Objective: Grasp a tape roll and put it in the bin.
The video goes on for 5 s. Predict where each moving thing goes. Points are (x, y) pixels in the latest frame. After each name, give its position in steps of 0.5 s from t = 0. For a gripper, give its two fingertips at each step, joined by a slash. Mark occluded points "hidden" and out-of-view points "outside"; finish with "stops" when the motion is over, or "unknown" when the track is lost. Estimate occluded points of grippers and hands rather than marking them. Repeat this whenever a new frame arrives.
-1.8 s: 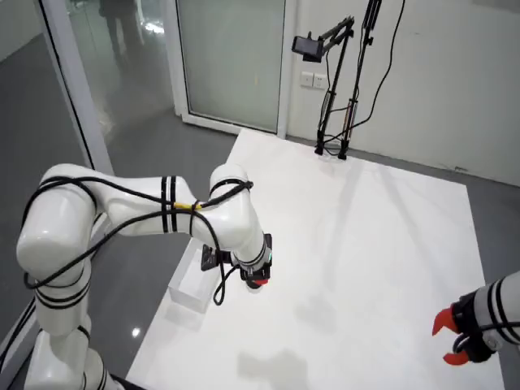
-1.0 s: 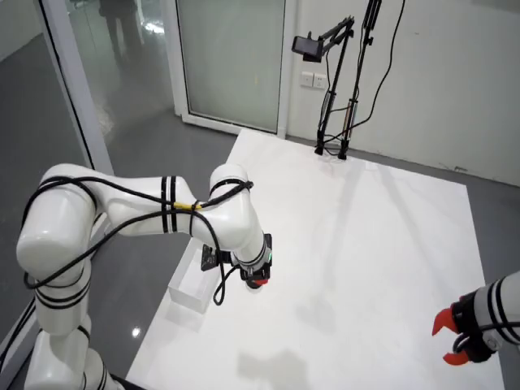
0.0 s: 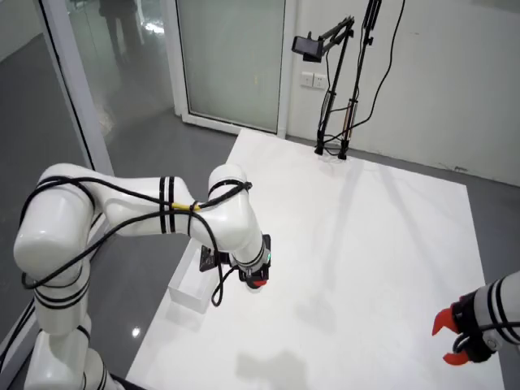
gripper: (262, 279)/(262, 279) (258, 274)/(258, 284) (262, 261)/(262, 283) (249, 261)/(251, 284) (245, 260)/(247, 283) (252, 264)/(254, 289) (255, 271)/(257, 294) (258, 271)/(260, 294) (258, 271)/(260, 294) (258, 274)/(259, 287) (258, 280)/(258, 281)

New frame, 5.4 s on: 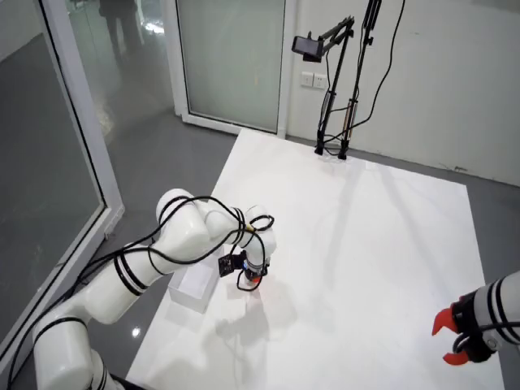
black tape roll: (253, 275) (258, 270) (238, 250) (217, 236) (198, 247) (195, 262) (195, 266) (197, 285) (197, 289) stops
gripper: (259, 282)/(259, 283) (263, 279)/(263, 279) (256, 254)/(256, 255) (221, 240)/(221, 240) (204, 250)/(204, 250) (201, 267)/(201, 268) (200, 269)/(200, 271) (204, 263)/(205, 270) (209, 252)/(209, 252) (220, 232)/(220, 232) (261, 234)/(261, 234)

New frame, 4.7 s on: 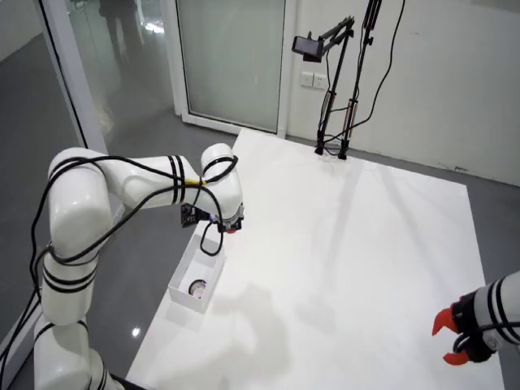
gripper: (233, 230)/(233, 230) (280, 244)/(280, 244) (308, 288)/(308, 288) (300, 307)/(300, 307) (292, 306)/(292, 306) (286, 297)/(286, 297) (278, 280)/(278, 280) (275, 279)/(275, 280) (276, 286)/(276, 286) (275, 282)/(275, 282) (274, 279)/(274, 279)

